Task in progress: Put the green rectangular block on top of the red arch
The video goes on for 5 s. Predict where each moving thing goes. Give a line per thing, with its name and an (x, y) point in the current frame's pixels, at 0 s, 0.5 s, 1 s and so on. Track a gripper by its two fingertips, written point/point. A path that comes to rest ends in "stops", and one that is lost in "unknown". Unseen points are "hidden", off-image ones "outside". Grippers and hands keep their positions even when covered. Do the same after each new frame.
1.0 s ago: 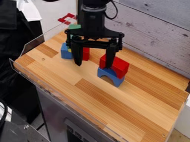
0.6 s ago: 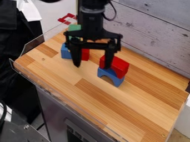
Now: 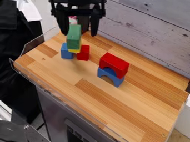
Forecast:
green rectangular block: (74, 37) (74, 37) (74, 37) (74, 37) (72, 37) (79, 34) (92, 28) (119, 52) (124, 55) (118, 53) (118, 53)
black robot gripper: (66, 35)/(93, 36) (64, 28)/(89, 29) (59, 30)/(84, 30) (61, 35)/(83, 35) (63, 40)/(81, 40) (70, 39)/(88, 39) (81, 35)/(103, 33) (112, 61)/(132, 55) (119, 65)/(136, 56) (115, 62)/(130, 53) (116, 63)/(129, 52)

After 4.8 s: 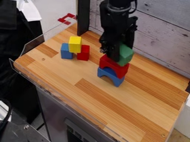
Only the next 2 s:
green rectangular block: (118, 53) (117, 54) (116, 55) stops
black robot gripper: (116, 62)/(130, 51) (115, 64)/(128, 53) (113, 67)/(127, 53) (106, 53)/(125, 41) (102, 39)/(122, 28)

